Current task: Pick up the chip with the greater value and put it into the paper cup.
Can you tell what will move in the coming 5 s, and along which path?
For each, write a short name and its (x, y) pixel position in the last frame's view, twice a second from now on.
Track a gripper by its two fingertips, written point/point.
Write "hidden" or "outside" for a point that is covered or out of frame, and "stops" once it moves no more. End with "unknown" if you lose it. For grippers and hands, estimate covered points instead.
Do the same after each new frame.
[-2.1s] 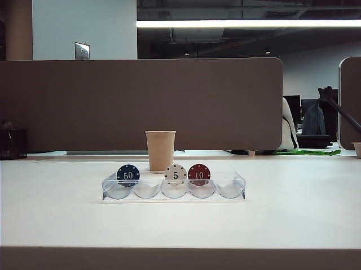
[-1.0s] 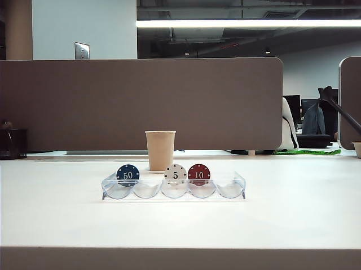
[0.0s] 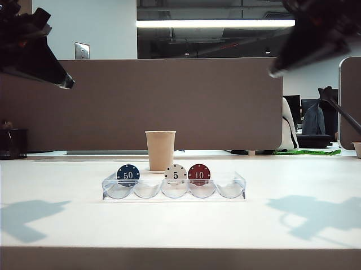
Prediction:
robot's left gripper: (73, 86)/(74, 86) (75, 80)/(77, 80) (78, 80)/(79, 81) (78, 82)/(80, 82) (87, 107)/(88, 108) (81, 75)/(81, 75) (105, 99)/(106, 99) (115, 114)/(114, 112) (116, 116)/(115, 113) (122, 132)/(121, 130) (123, 147)/(123, 147)
robot's right gripper: (270, 72)/(270, 72) (232, 75)/(232, 75) (231, 91)/(231, 91) (235, 106)/(235, 106) stops

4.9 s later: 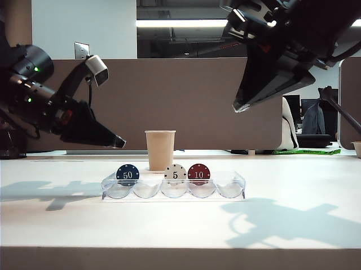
red 10 poker chip: (199, 175) (199, 175) (199, 175) (199, 175) (199, 175) (199, 175) (199, 175) (195, 180) (193, 182) stops
robot's left gripper: (123, 143)/(123, 143) (125, 148)/(125, 149) (125, 148)/(126, 150) (125, 154)/(126, 158) (128, 158)/(128, 163) (140, 157)/(141, 162) (134, 168)/(136, 172) (133, 170)/(135, 174) (133, 171)/(134, 173) (134, 170)/(135, 172) (133, 166)/(135, 168)

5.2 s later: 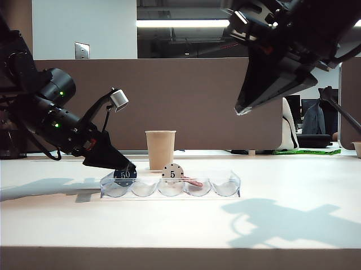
blue 50 poker chip: (125, 175) (126, 173) (133, 135) (143, 86) (150, 100) (156, 112) (156, 111) (156, 111) hidden hidden hidden
robot's left gripper: (134, 167)/(134, 167) (135, 164)/(135, 165) (141, 119)/(141, 119) (149, 74)/(150, 74) (157, 88)/(158, 88) (160, 102)/(161, 102) (161, 101)/(162, 101) (158, 101)/(163, 102) (158, 101)/(163, 101) (158, 85)/(158, 85) (127, 44)/(128, 44)
robot's right gripper: (234, 109)/(234, 109) (234, 110)/(234, 110) (232, 106)/(232, 106) (224, 82)/(224, 82) (223, 82)/(223, 82) (224, 82)/(224, 82) (224, 83)/(224, 83) (224, 84)/(224, 84) (225, 85)/(225, 85) (233, 77)/(233, 77) (328, 26)/(328, 26)

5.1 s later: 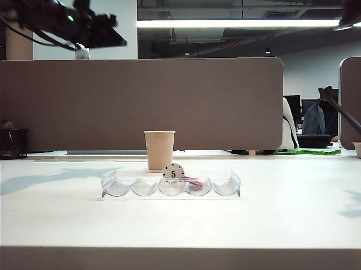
robot's left gripper: (123, 40)/(124, 40) (97, 24)/(98, 24) (73, 6)/(74, 5) outside outside outside outside outside outside outside outside
robot's right gripper: (339, 23)/(339, 23) outside outside outside outside outside outside outside outside stops

